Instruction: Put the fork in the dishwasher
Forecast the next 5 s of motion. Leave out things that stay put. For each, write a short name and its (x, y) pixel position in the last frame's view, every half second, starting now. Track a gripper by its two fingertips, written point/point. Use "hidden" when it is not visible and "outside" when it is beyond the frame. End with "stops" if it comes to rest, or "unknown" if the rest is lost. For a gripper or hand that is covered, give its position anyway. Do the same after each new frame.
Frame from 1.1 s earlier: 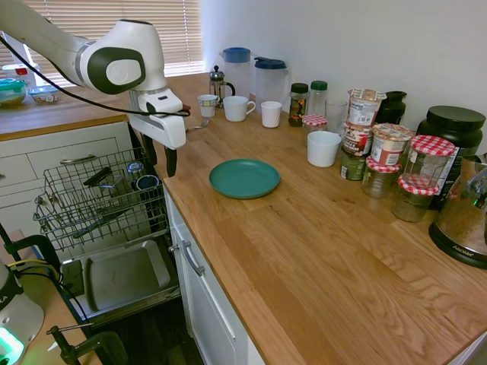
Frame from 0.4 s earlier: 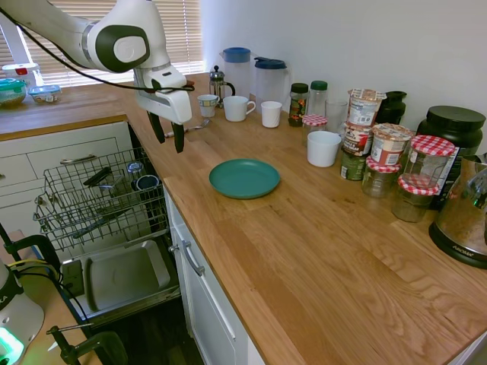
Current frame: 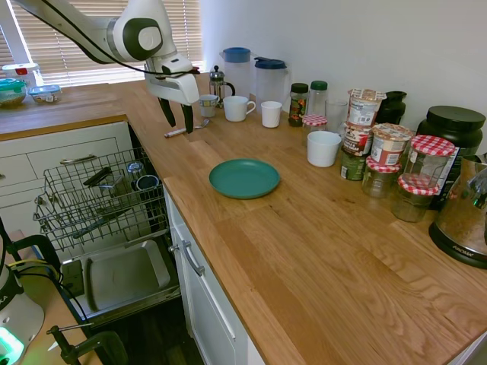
fork with white handle: (187, 129) (187, 129) (187, 129) (187, 129) (187, 129) (187, 130) (188, 130) (191, 129) (179, 114) (141, 123) (118, 139)
gripper: (190, 131)/(175, 125) (191, 123)/(176, 117) (192, 127)/(178, 120) (195, 132)/(182, 126) (196, 132)/(184, 126) (196, 132)/(186, 127) (194, 131)/(188, 128) (194, 131)/(193, 130) (187, 110)/(187, 109) (150, 115)/(149, 115) (128, 135)/(128, 135)

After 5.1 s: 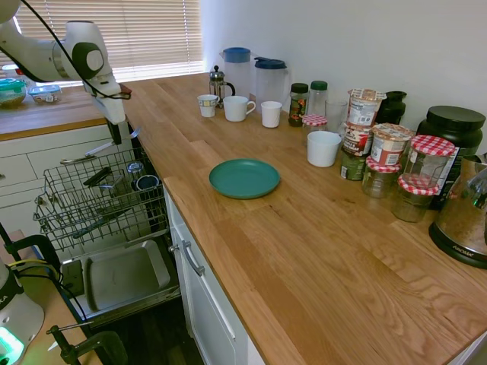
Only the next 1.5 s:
fork with white handle: (113, 143) (82, 182) (87, 205) (96, 215)
gripper: (117, 143)/(117, 142) (86, 180)/(86, 180) (92, 204)/(91, 203) (97, 202)/(96, 202)

